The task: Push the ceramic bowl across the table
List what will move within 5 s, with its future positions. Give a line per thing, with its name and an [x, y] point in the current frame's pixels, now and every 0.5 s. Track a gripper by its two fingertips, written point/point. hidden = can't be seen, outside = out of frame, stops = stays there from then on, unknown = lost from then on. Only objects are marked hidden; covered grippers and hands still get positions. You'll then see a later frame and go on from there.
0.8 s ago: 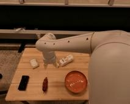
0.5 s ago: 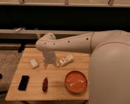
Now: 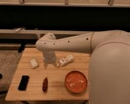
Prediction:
robot's right gripper: [45, 69]/[58, 67] [45, 69]/[58, 67] [45, 69]/[58, 67] [45, 69]/[58, 67] [45, 69]/[58, 67] [45, 69]/[58, 67] [45, 69]/[58, 68] [53, 73]/[66, 72] [58, 76]/[71, 78] [65, 77]/[77, 80] [69, 78]/[80, 81]

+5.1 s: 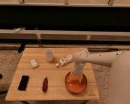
orange ceramic bowl: [76, 82] [76, 81] [77, 80] [77, 79] [77, 77] [78, 73] [79, 69] [79, 68] [79, 66] [79, 65] [79, 64]
robot's right gripper: [69, 78]/[81, 81] [71, 77]/[81, 80] [71, 74]/[82, 76] [71, 73]/[82, 75] [72, 72]/[82, 74] [73, 66]/[82, 68] [73, 63]/[83, 64] [73, 61]/[83, 63] [73, 60]/[83, 61] [73, 59]/[82, 60] [71, 58]/[81, 59]

